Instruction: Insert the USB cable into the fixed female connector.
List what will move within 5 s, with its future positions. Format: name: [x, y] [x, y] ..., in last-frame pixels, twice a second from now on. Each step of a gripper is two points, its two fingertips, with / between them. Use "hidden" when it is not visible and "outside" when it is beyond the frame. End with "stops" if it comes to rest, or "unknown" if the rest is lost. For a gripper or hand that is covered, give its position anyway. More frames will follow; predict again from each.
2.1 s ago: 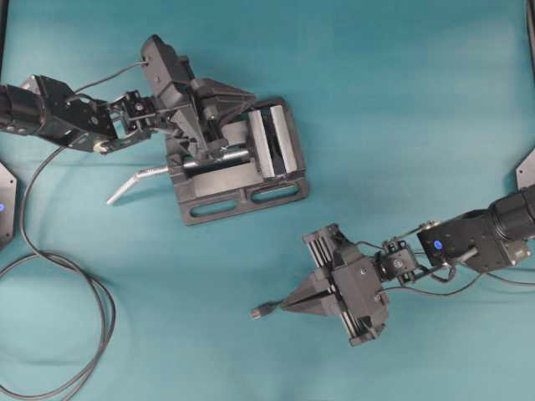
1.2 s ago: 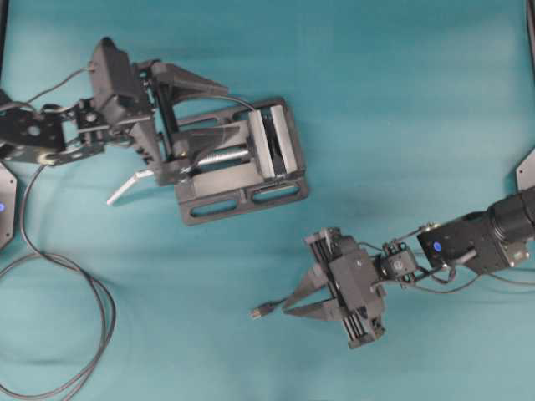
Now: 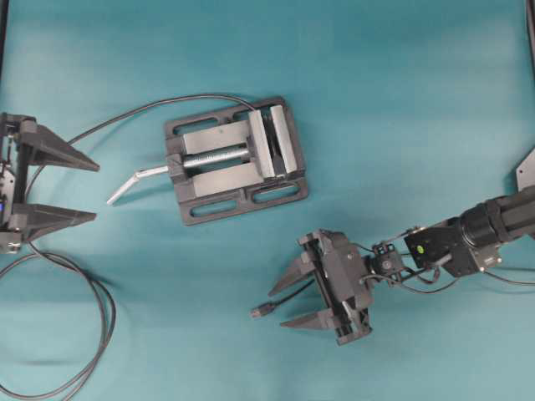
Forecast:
black USB cable plug: [262, 310] [263, 309] [263, 306] [262, 298] [261, 291] [272, 257] [282, 235] [290, 226] [288, 218] [284, 209] [283, 202]
robot's left gripper: [100, 161]/[96, 223] [95, 164]/[91, 225] [94, 165]/[90, 226] [94, 166]/[90, 226] [93, 167]/[89, 227] [91, 169]/[88, 228] [91, 170]/[88, 229] [90, 186]/[82, 245] [89, 197]/[77, 257] [88, 200]/[76, 260] [86, 205]/[73, 264]
robot's right gripper: [282, 329]/[268, 291] [270, 330]/[258, 297] [275, 315]/[270, 301] [273, 312]/[268, 298] [267, 299]/[263, 285] [273, 261]/[274, 247] [279, 231]/[287, 220] [288, 232]/[300, 224] [290, 226]/[303, 220] [278, 214]/[292, 210] [280, 207]/[295, 204]

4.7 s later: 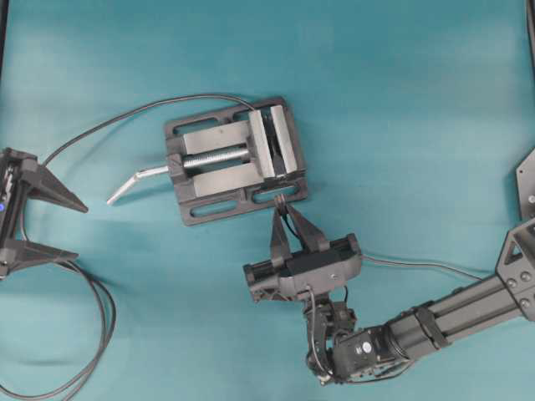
black USB cable plug: [282, 206] [284, 199] [286, 193] [285, 188] [283, 185] [283, 182] [283, 181] stops
robot's right gripper: [275, 211]/[290, 207] [281, 207]/[296, 204] [281, 199]/[295, 197] [278, 196]/[292, 193] [277, 191]/[292, 188] [272, 190]/[287, 187] [275, 186]/[289, 183] [278, 184]/[293, 181] [274, 180]/[288, 177] [270, 181]/[284, 178] [267, 177]/[281, 174]

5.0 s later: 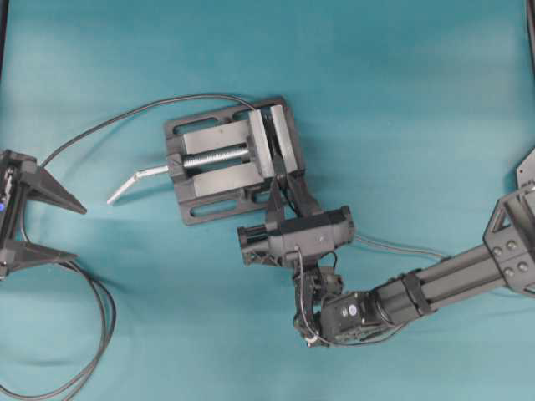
robot's right gripper: [267, 177]/[281, 174] [266, 175]/[280, 172] [265, 174]/[279, 171] [263, 175]/[277, 171] [261, 172]/[275, 168] [263, 173]/[276, 168] [263, 173]/[276, 168] [262, 175]/[282, 168] [268, 175]/[295, 169] [264, 179]/[291, 173] [265, 192]/[290, 183]

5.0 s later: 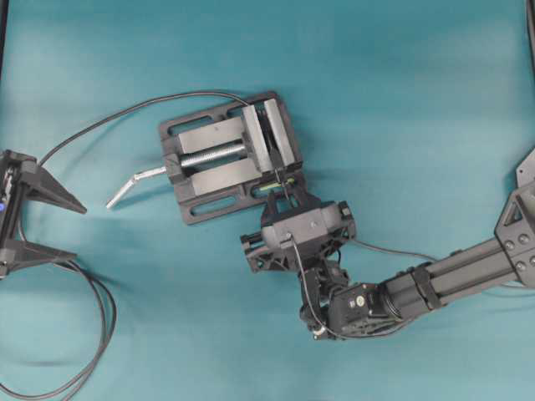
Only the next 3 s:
robot's right gripper: [264, 193]/[290, 184] [257, 200]/[296, 186] [270, 213]/[314, 188] [304, 231]/[334, 192] [342, 191]/[361, 147] [396, 174]/[409, 127] [447, 184]/[450, 137]

